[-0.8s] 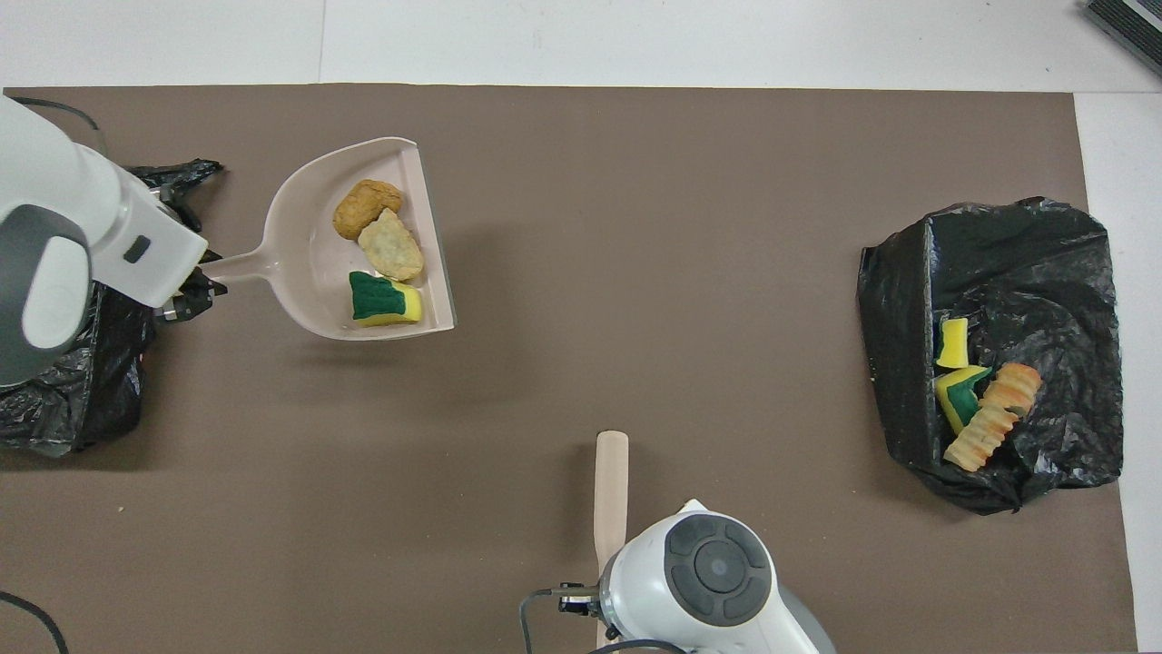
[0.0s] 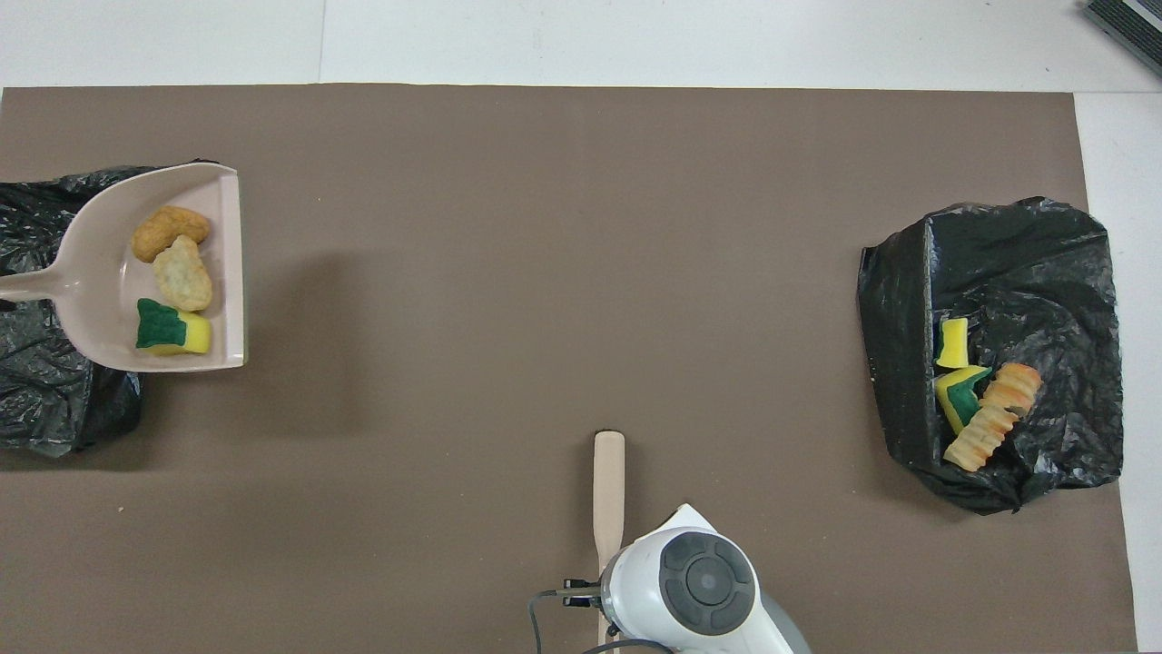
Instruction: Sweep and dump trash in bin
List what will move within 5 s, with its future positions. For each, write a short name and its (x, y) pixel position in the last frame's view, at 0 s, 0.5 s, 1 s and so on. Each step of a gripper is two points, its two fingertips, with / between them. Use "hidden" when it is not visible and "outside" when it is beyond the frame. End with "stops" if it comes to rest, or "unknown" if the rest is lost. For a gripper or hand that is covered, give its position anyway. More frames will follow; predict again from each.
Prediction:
beige dustpan: (145, 271) (0, 302) (0, 305) hidden hidden hidden (0, 278) (8, 268) (134, 252) (272, 236) (500, 288)
brown nugget: (169, 231) hidden (0, 260) (9, 274) (24, 303) (24, 303) (24, 303) hidden hidden hidden (24, 303)
pale ridged bread piece: (183, 274) (0, 305) (13, 305) (67, 297) (74, 292) (74, 292) (74, 292) hidden hidden hidden (74, 292)
green and yellow sponge: (172, 329) hidden hidden hidden hidden hidden (4, 274) hidden hidden hidden (4, 274)
left gripper: outside outside outside outside outside outside outside outside outside (172, 320)/(192, 340) (432, 381)/(454, 394)
right gripper: (601, 592)/(623, 592) (596, 575)/(634, 575) (621, 441)/(621, 466) (705, 381)/(705, 407) (824, 308)/(824, 336) (932, 287)/(932, 320) (1086, 297)/(1086, 333) (1124, 309)/(1124, 342) (1078, 327)/(1078, 362) (1025, 346)/(1025, 382) (1029, 317)/(1029, 355)

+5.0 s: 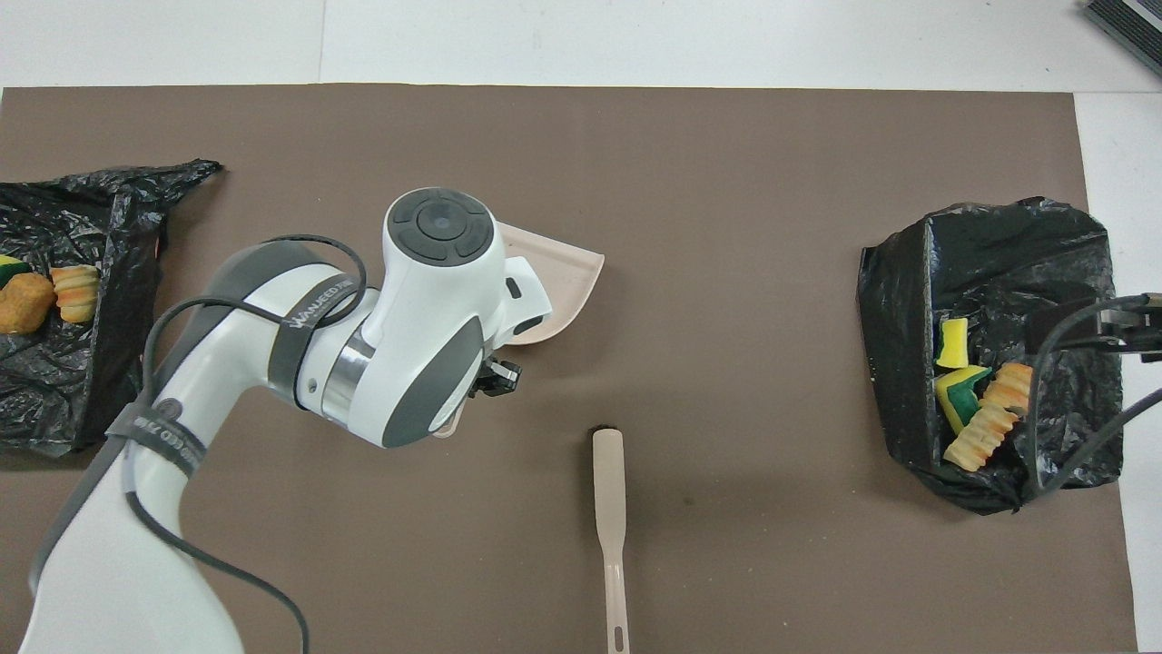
beige dustpan: (517, 294) (556, 279) (594, 281) (608, 289) stops
left gripper: (452, 387)/(474, 400) (519, 374)/(543, 380) (570, 376)/(595, 380) (584, 381)/(613, 385) (543, 320)/(560, 340) (449, 230)/(447, 273) (244, 221)/(239, 259) (186, 231)/(181, 271) (156, 272)/(151, 310) (125, 284)/(118, 322) (99, 286)/(92, 324)

